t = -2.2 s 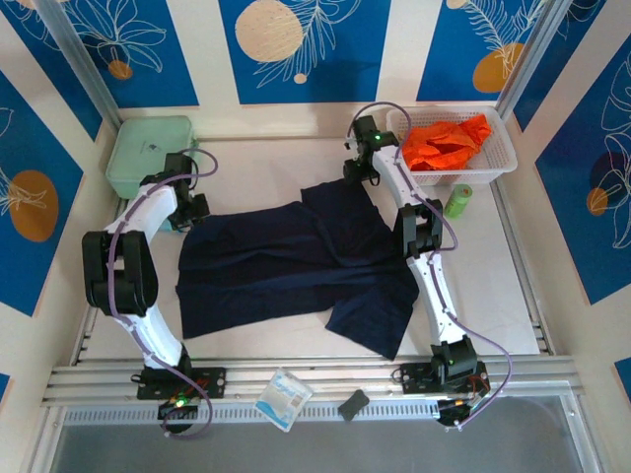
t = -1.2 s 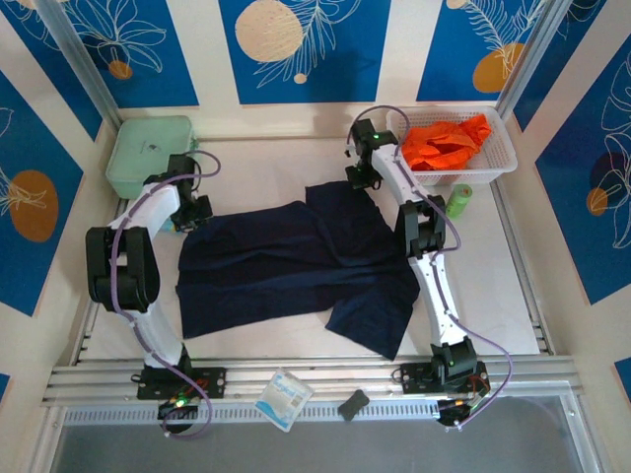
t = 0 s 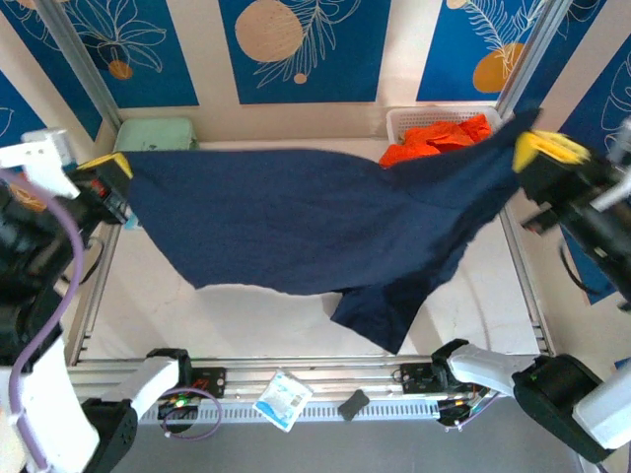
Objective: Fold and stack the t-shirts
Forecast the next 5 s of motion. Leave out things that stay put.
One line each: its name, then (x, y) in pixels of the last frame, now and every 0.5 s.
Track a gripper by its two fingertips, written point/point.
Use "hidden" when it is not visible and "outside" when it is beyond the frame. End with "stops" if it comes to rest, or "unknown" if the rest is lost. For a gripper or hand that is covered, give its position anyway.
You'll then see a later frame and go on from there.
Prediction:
navy t-shirt: (320, 223) (335, 310) (301, 307) (294, 236) (306, 229) (306, 227) (303, 231) (300, 237) (299, 246) stops
small dark gray pad: (353, 405) (353, 405) (353, 405) (367, 416) stops
robot's left gripper: (122, 153)/(123, 153) (15, 233)/(16, 233) outside (155, 89)/(156, 89) (202, 136)/(203, 137) (203, 131)/(203, 131) (193, 140)/(194, 140) (189, 154)/(190, 154) (191, 170)/(192, 170) (184, 193)/(202, 195) (176, 170)/(211, 175)
robot's right gripper: (522, 131)/(522, 131) outside (629, 172)/(629, 172) (404, 52)/(404, 52) (371, 106)/(371, 106) (370, 99)/(370, 99) (371, 129)/(371, 129) (375, 155)/(375, 155) (375, 190)/(375, 190) (373, 226)/(375, 226) (359, 223)/(384, 223)

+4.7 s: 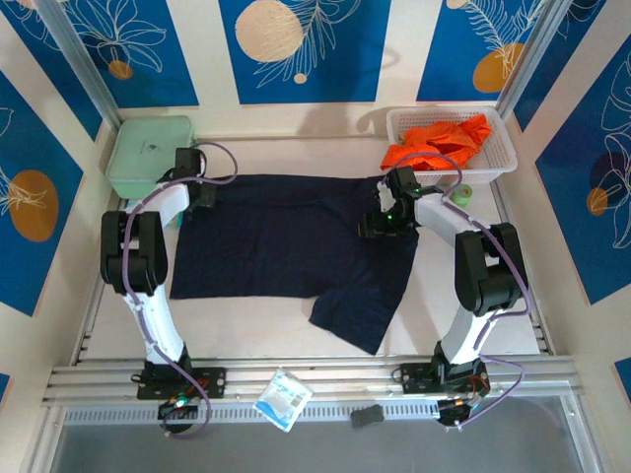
robot's left gripper: (179, 192)/(206, 195) (173, 160)/(211, 163) (174, 200)/(213, 199) (176, 205)/(214, 202) (177, 205)/(215, 202) (177, 205)/(215, 202) (177, 205)/(215, 203) (177, 206)/(215, 203) (177, 206)/(215, 203) (178, 206)/(216, 203) (182, 210)/(219, 208)
robot's right gripper: (365, 233)/(384, 233) (352, 199)/(368, 198) (343, 193)/(353, 193) (342, 196)/(351, 197) (341, 196)/(347, 197) (343, 196)/(343, 196) (339, 197)/(348, 198) (336, 197)/(346, 198) (339, 199)/(339, 199) (331, 205)/(331, 205) (316, 218)/(323, 219)

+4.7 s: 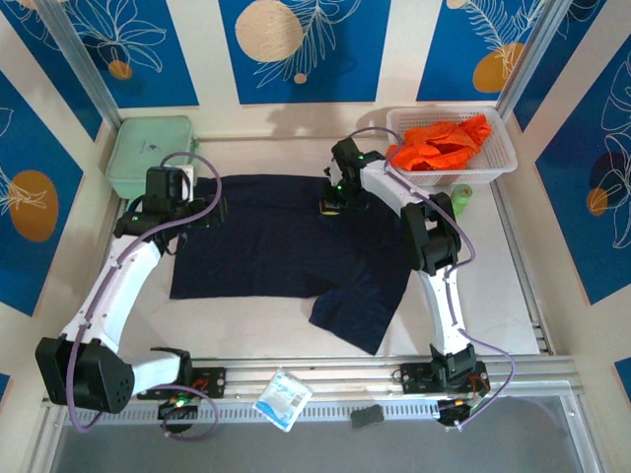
robot's left gripper: (180, 207)/(217, 205) (184, 211)/(220, 208) (174, 266)/(193, 256) (171, 295)/(179, 287) (170, 301)/(178, 292) (174, 292)/(175, 292) (177, 280)/(177, 279) (172, 267)/(172, 267) stops
robot's right gripper: (327, 212)/(327, 212) (313, 218)/(322, 219) (333, 209)/(344, 210) (349, 236)/(360, 236) (351, 233)/(362, 233) (351, 231)/(362, 230) (350, 232)/(362, 220) (374, 317)/(372, 299) (383, 349)/(376, 336) (379, 359)/(372, 348) (374, 351)/(374, 351)

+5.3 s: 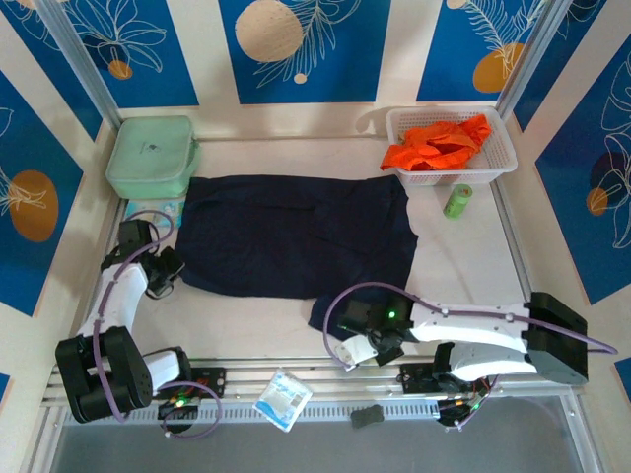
navy t-shirt: (301, 246) (306, 252) (306, 251) (302, 239) (299, 229) (299, 224) stops
robot's left gripper: (178, 273)/(178, 272) (180, 281)/(181, 281) (181, 291)/(181, 290) (176, 261)/(176, 261) (175, 241)/(175, 240) (178, 236)/(179, 236) (183, 231)/(183, 230) (182, 227)/(187, 223) (179, 230)/(198, 216) (180, 234)/(201, 220) (180, 234)/(202, 221)
robot's right gripper: (375, 345)/(375, 345) (393, 342)/(393, 342) (395, 321)/(395, 321) (375, 255)/(375, 255) (372, 209)/(372, 209) (373, 194)/(373, 194) (382, 181)/(382, 181) (381, 174)/(381, 174) (374, 166)/(374, 166) (369, 164)/(369, 164) (369, 172)/(370, 160)

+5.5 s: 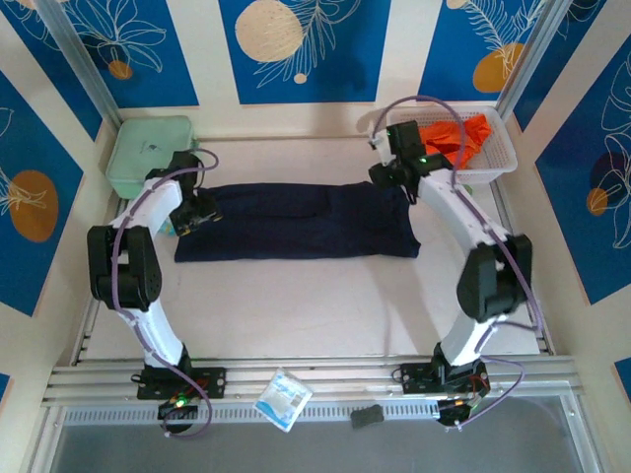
navy t-shirt: (298, 222) (298, 222) (298, 222) (297, 222) (296, 223) (295, 224) (291, 229) (287, 235) (280, 238) stops
robot's left gripper: (190, 230)/(214, 220) (189, 248)/(212, 240) (186, 250)/(208, 244) (183, 247)/(204, 243) (180, 249)/(204, 248) (190, 231)/(209, 229) (203, 247)/(219, 246) (212, 287)/(229, 284) (218, 271)/(243, 266) (192, 261)/(207, 256) (201, 274)/(214, 269)
robot's right gripper: (381, 177)/(399, 167) (409, 253)/(427, 256) (404, 249)/(414, 251) (418, 244)/(418, 244) (421, 250)/(435, 250) (391, 237)/(396, 239) (386, 241)/(386, 241) (380, 206)/(380, 206) (367, 185)/(367, 185) (347, 203)/(347, 203) (339, 210)/(339, 210)

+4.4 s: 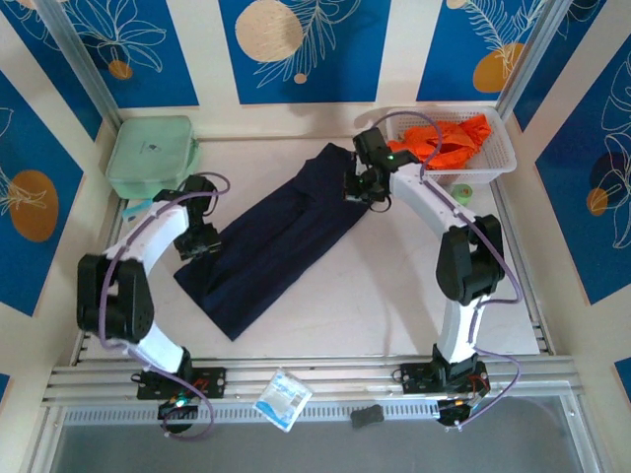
navy t-shirt: (280, 238) (280, 238) (294, 243) (303, 240) (305, 239) (306, 239) (311, 236) (312, 239) stops
robot's left gripper: (192, 255)/(209, 250) (198, 269)/(212, 265) (212, 306)/(225, 299) (228, 323)/(247, 312) (236, 289)/(255, 283) (248, 294)/(264, 291) (266, 312)/(284, 307) (270, 319)/(289, 312) (257, 307)/(291, 300) (248, 201)/(287, 220) (264, 228)/(272, 270)
robot's right gripper: (353, 196)/(353, 196) (337, 213)/(337, 213) (345, 193)/(345, 193) (351, 180)/(351, 180) (352, 185)/(353, 186) (349, 219)/(349, 219) (343, 204)/(343, 204) (346, 209)/(346, 209) (351, 204)/(355, 204) (378, 172)/(402, 155) (371, 307)/(364, 275)

